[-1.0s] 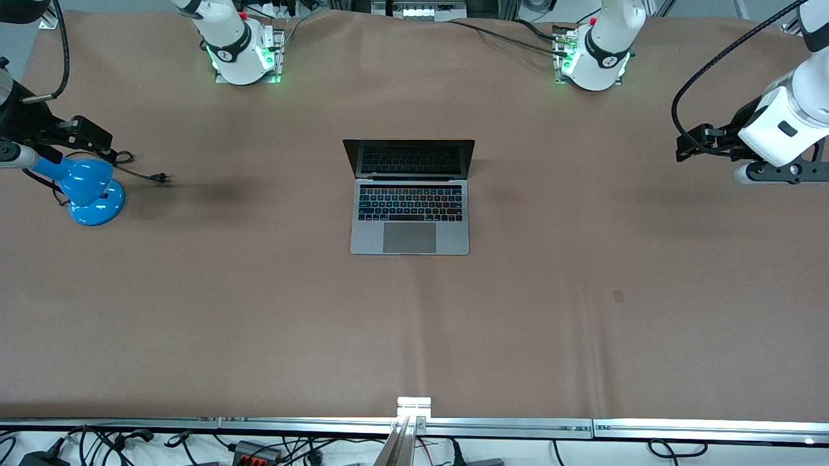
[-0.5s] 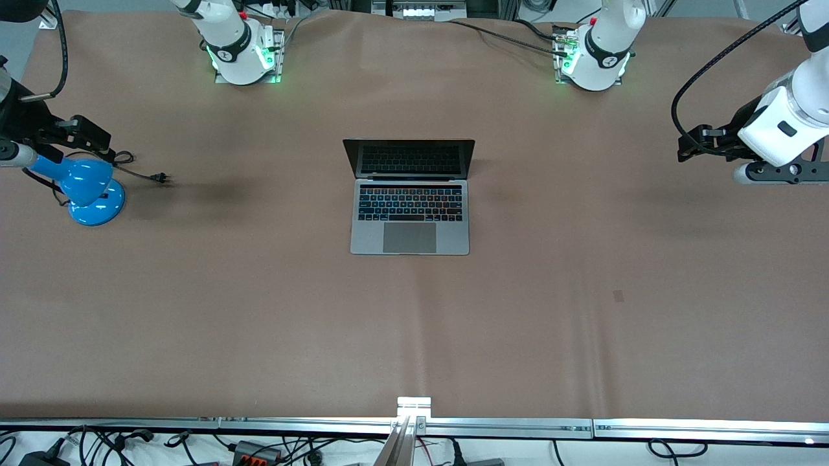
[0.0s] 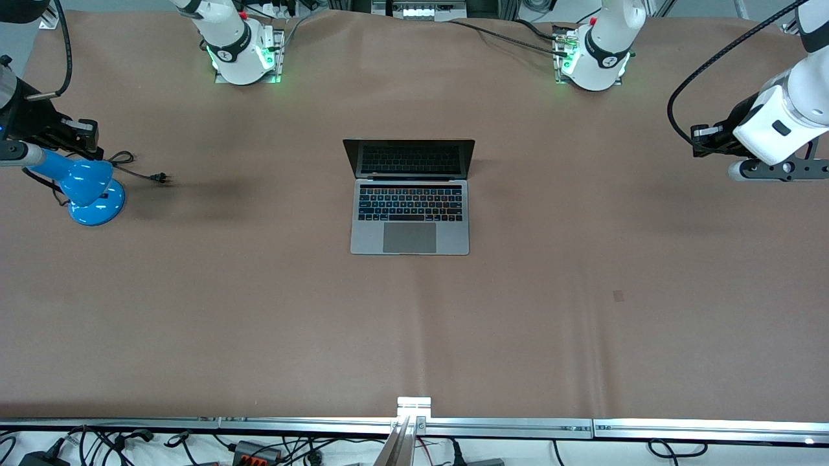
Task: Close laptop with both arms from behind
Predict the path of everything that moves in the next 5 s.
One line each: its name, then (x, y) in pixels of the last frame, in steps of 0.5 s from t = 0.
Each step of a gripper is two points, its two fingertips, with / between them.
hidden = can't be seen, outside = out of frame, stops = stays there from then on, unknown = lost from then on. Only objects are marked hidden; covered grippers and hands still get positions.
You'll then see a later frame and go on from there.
silver laptop: (409, 197) (409, 197) (409, 197) (409, 197) (409, 198) (409, 204) (409, 214) stops
robot's left gripper: (693, 152)/(699, 152) (641, 143)/(641, 143) (528, 123)/(529, 124) (476, 103)/(476, 103) (456, 128)/(456, 128) (451, 167)/(452, 167) (454, 206)/(454, 206) (452, 212)/(452, 212) (451, 218)/(451, 218) (451, 221)/(451, 221) (508, 213)/(509, 213)
robot's right gripper: (95, 156)/(102, 156) (139, 144)/(140, 144) (242, 133)/(242, 133) (325, 108)/(325, 108) (356, 115)/(357, 115) (365, 140)/(366, 140) (367, 170)/(368, 170) (367, 220)/(367, 220) (371, 229)/(371, 229) (361, 238)/(362, 238) (304, 240)/(304, 240)

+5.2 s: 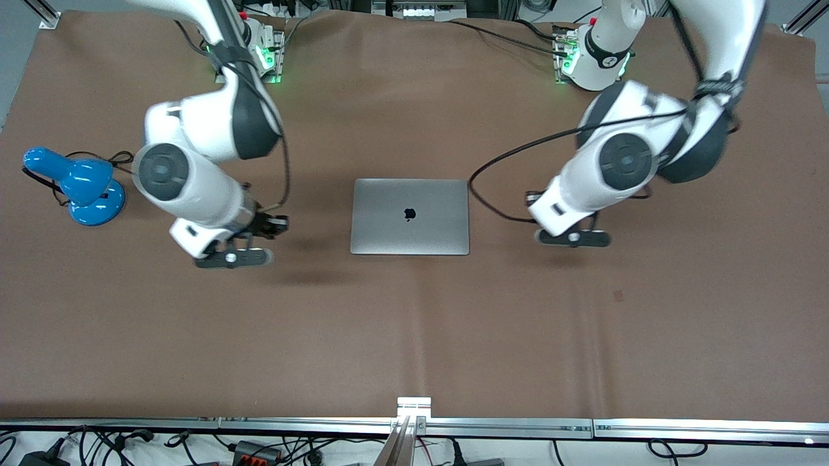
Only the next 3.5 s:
robot's left gripper: (542, 208)/(542, 208) (658, 173)/(672, 173) (674, 169)/(720, 166) (681, 168)/(731, 164) stops
robot's right gripper: (272, 235)/(272, 235) (203, 226)/(222, 225) (131, 231)/(179, 233) (55, 228)/(104, 231) (53, 207)/(105, 209) (63, 178)/(113, 179) (64, 170)/(114, 171) (65, 170)/(114, 171)

